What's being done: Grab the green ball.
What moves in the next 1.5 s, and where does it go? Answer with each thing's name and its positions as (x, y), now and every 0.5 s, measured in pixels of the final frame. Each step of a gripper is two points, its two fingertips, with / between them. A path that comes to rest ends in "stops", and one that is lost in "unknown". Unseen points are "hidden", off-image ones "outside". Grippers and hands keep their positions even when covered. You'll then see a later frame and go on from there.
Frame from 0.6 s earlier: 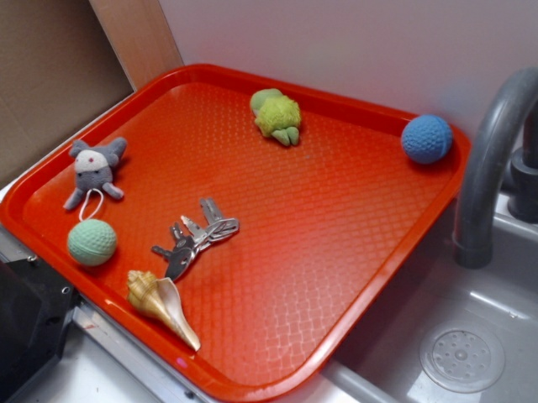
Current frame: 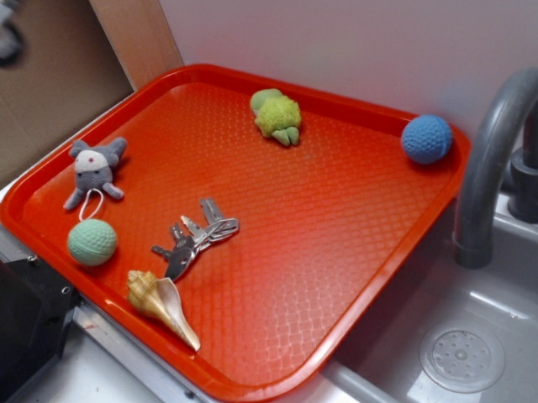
green dimpled ball: (92, 243) (92, 243) (92, 249) (92, 255)
robot's right gripper: outside/(18, 57) (81, 142)/(120, 162) (80, 206)/(114, 228) (90, 243)/(113, 259)

